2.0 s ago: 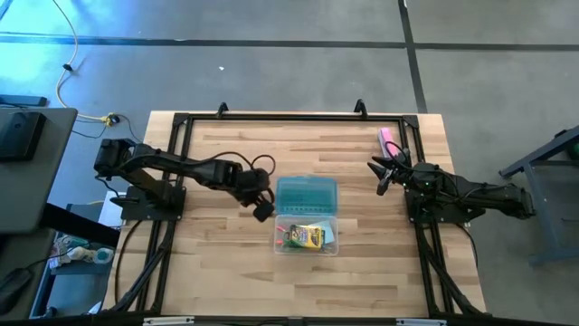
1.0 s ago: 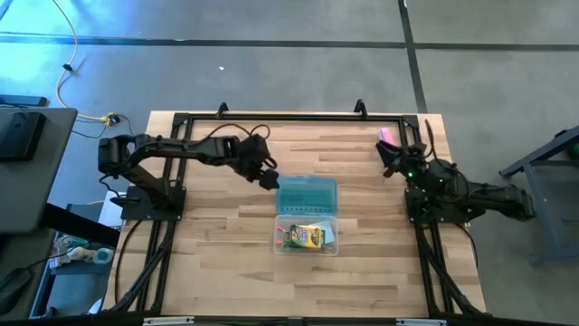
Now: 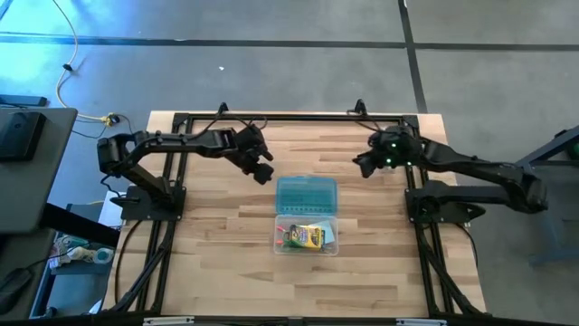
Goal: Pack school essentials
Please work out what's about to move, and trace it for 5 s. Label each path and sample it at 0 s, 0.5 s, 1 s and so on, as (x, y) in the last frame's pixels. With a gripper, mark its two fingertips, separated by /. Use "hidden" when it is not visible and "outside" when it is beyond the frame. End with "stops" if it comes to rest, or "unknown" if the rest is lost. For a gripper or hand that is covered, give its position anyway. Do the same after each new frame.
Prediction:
yellow and green crayon box: (305, 236) (305, 236) (305, 236) (305, 236) (305, 236) (305, 236) (305, 236) (307, 236) (311, 234) (315, 232) (316, 229)
robot's left gripper: (263, 174)/(270, 179) (262, 180)/(272, 181) (261, 186)/(270, 188) (257, 223)/(264, 230) (256, 246)/(260, 257) (266, 264)/(266, 276) (273, 251)/(276, 262) (276, 250)/(281, 260) (278, 250)/(283, 259) (278, 249)/(284, 258) (280, 247)/(286, 254)
robot's right gripper: (352, 159)/(356, 157) (338, 165)/(344, 162) (334, 169)/(339, 166) (328, 170)/(333, 167) (327, 168)/(332, 166) (326, 166)/(332, 165) (325, 165)/(330, 164) (324, 175)/(330, 173) (324, 183)/(329, 181) stops

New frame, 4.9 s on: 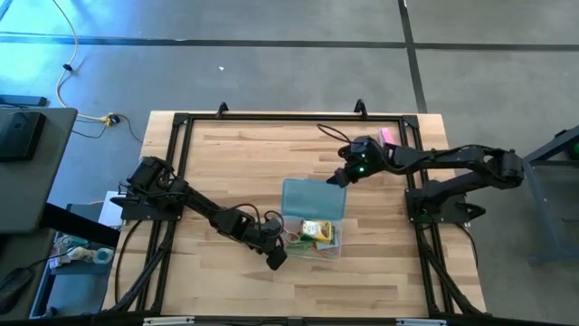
yellow and green crayon box: (316, 230) (317, 227) (320, 222) (320, 220) (319, 218) (319, 217) (319, 217) (318, 216) (317, 210) (317, 204) (317, 203)
robot's left gripper: (279, 247)/(286, 255) (280, 245)/(287, 252) (282, 238)/(290, 245) (283, 238)/(291, 244) (277, 252)/(284, 260) (283, 242)/(288, 252) (296, 222)/(299, 229) (297, 225)/(297, 225) (295, 223)/(295, 223) (293, 216)/(293, 216) (296, 214)/(296, 214)
robot's right gripper: (326, 182)/(330, 180) (325, 185)/(328, 184) (326, 195)/(329, 193) (327, 204)/(330, 202) (329, 214)/(331, 211) (331, 223)/(334, 221) (334, 225)/(338, 222) (335, 227)/(337, 226) (332, 214)/(332, 214) (332, 208)/(332, 208) (331, 206)/(331, 206)

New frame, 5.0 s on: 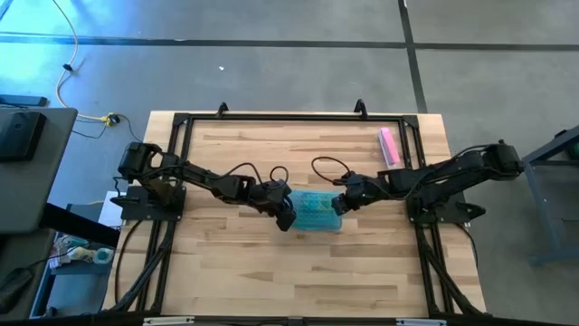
robot's left gripper: (296, 214)/(296, 214) (298, 210)/(298, 210) (280, 169)/(280, 169) (263, 167)/(263, 167) (248, 170)/(248, 170) (246, 172)/(246, 172) (247, 171)/(247, 171) (239, 164)/(239, 164) (232, 161)/(232, 161) stops
robot's right gripper: (331, 206)/(331, 206) (333, 194)/(333, 194) (344, 164)/(344, 164) (359, 142)/(359, 142) (389, 132)/(389, 132) (369, 154)/(369, 154) (369, 162)/(369, 162) (368, 167)/(368, 167) stops

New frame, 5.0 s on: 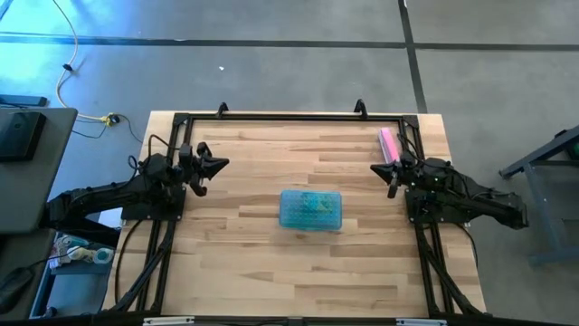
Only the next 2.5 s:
robot's left gripper: (229, 161)/(229, 161) (233, 166)/(233, 166) (231, 171)/(231, 171) (218, 176)/(218, 176) stops

